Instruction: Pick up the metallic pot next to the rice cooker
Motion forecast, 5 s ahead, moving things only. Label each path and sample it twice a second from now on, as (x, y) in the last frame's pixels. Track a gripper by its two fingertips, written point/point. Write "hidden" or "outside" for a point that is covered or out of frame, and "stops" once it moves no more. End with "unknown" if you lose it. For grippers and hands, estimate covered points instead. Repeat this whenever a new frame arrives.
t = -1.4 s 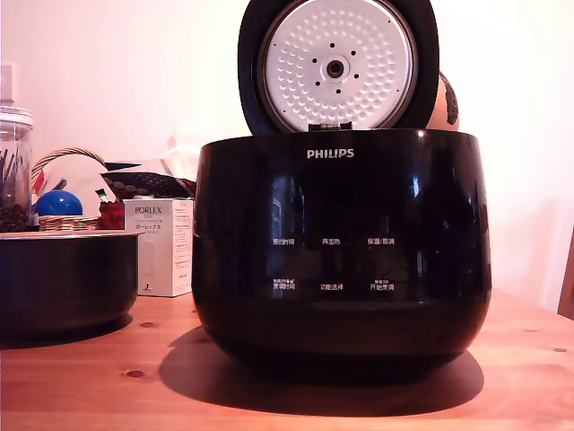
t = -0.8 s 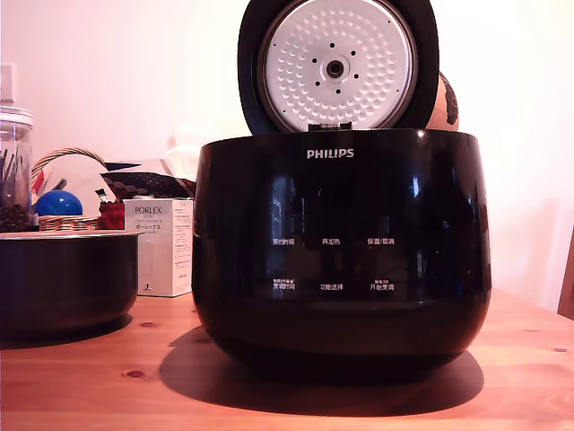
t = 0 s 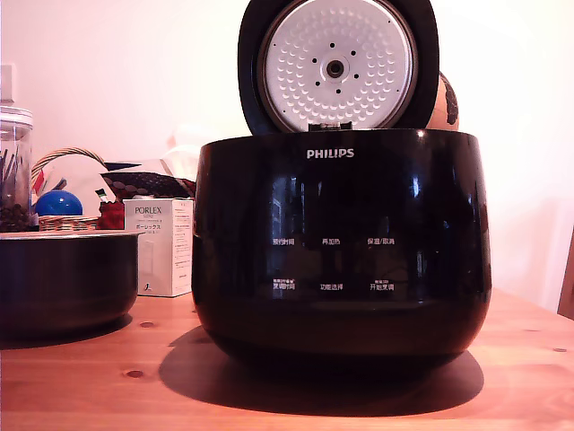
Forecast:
dark metallic pot: (59, 284) (59, 284) (59, 284) (59, 284) (59, 284) (59, 284) (59, 284) (59, 282) (58, 274) (51, 238) (45, 194)
black robot gripper: outside outside outside (7, 145)/(15, 140) (19, 214)/(33, 207) (26, 255)/(42, 242) (33, 268)/(43, 258) (38, 276)/(44, 268) (37, 266)/(43, 258) (24, 226)/(30, 219) (9, 176)/(16, 169)

